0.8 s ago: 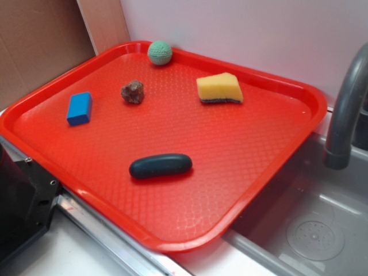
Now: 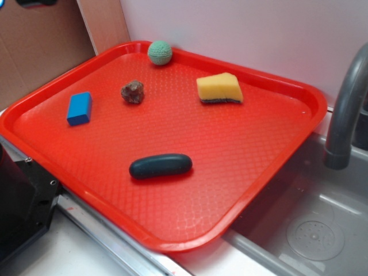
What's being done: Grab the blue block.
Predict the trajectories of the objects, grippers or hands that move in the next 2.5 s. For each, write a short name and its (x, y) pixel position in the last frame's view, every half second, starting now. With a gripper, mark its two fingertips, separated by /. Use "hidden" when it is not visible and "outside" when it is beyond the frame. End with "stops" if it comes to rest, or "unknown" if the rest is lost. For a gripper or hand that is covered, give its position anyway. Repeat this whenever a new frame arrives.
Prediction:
robot's right gripper: (5, 7)/(50, 2) (30, 51)/(79, 39) (53, 88)/(95, 80) (67, 113)/(106, 106) (72, 116)/(102, 110) (66, 116)/(96, 112)

